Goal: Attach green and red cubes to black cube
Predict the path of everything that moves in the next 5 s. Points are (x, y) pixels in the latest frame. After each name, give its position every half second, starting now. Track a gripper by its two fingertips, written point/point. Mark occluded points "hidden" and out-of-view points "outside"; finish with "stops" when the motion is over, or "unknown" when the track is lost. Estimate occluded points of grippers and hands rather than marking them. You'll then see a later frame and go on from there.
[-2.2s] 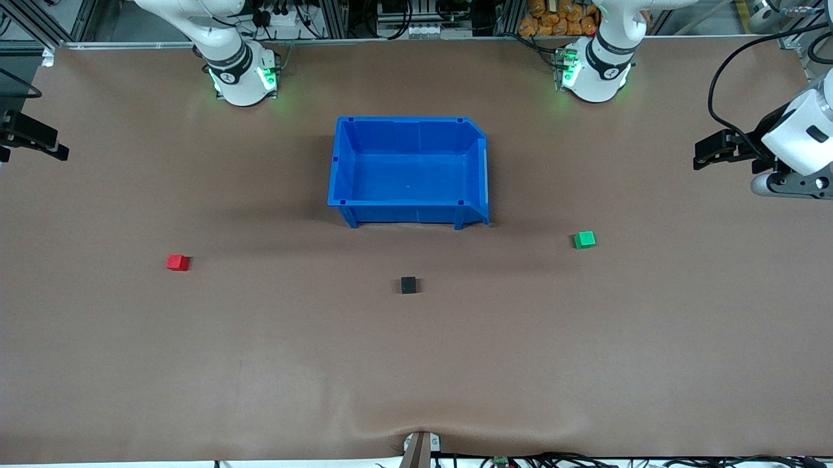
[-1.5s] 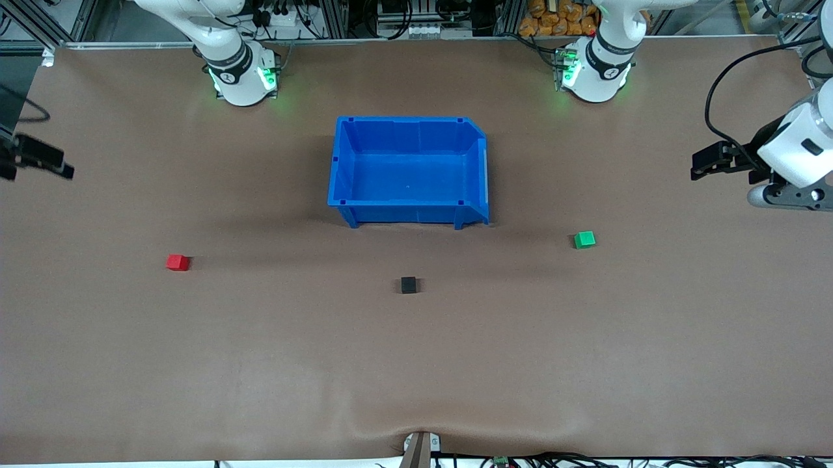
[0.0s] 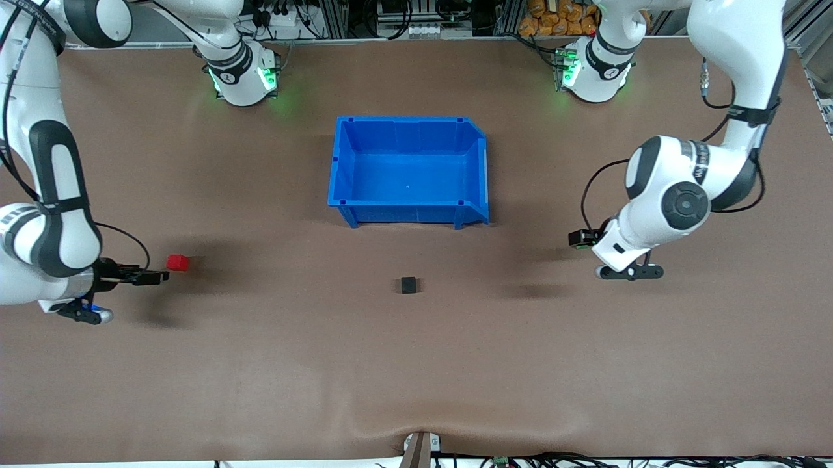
red cube: (178, 263) (179, 263) (178, 263) (216, 265) (301, 269) (364, 273) (382, 279) (392, 283) stops
green cube: hidden hidden (584, 239) (584, 239) (584, 239) hidden hidden (543, 267) (508, 269) (468, 268) (447, 275)
robot's left gripper: (579, 246)/(616, 245) (572, 247)/(605, 244) (567, 246)/(599, 243) (567, 247)/(599, 243) (574, 247)/(587, 245) (572, 262)/(583, 254) (562, 272)/(570, 260) (550, 274)/(553, 259) (506, 280)/(504, 265) (472, 270)/(470, 256) (454, 284)/(451, 269)
robot's right gripper: (139, 269)/(166, 275) (168, 267)/(197, 270) (164, 262)/(183, 263) (193, 268)/(206, 273) (305, 264)/(313, 277) (369, 268)/(372, 283) (387, 272)/(388, 287) (391, 278)/(391, 292) (384, 274)/(384, 302) (299, 260)/(314, 296) (167, 261)/(198, 287)

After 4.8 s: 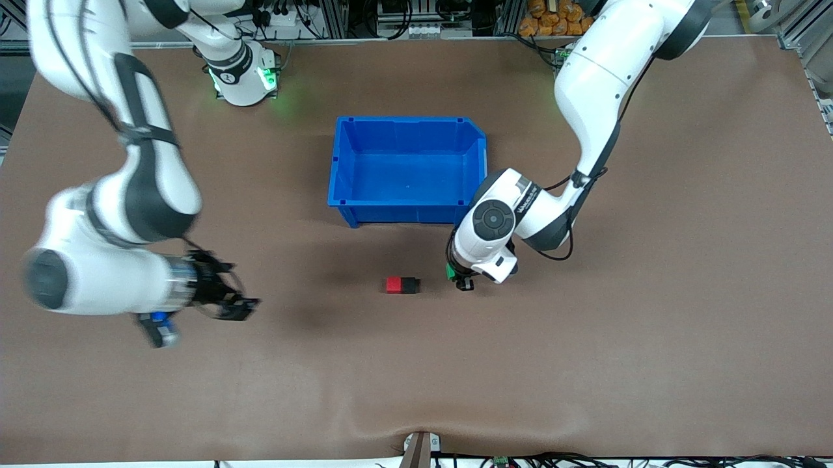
green cube: (453, 272) (440, 278) (427, 282) stops
robot's left gripper: (458, 276)/(456, 262) (449, 288)/(446, 274) (432, 286)/(430, 272) (428, 293)/(426, 278) (427, 302)/(424, 269) (449, 296)/(453, 259) (551, 324)/(566, 284) (617, 278)/(648, 243) (709, 197)/(760, 182) (706, 153)/(765, 154) (710, 153)/(770, 155)
robot's right gripper: (234, 268)/(258, 301) (111, 238)/(151, 254) (97, 211)/(145, 209) (61, 182)/(114, 182) (31, 171)/(83, 173) stops

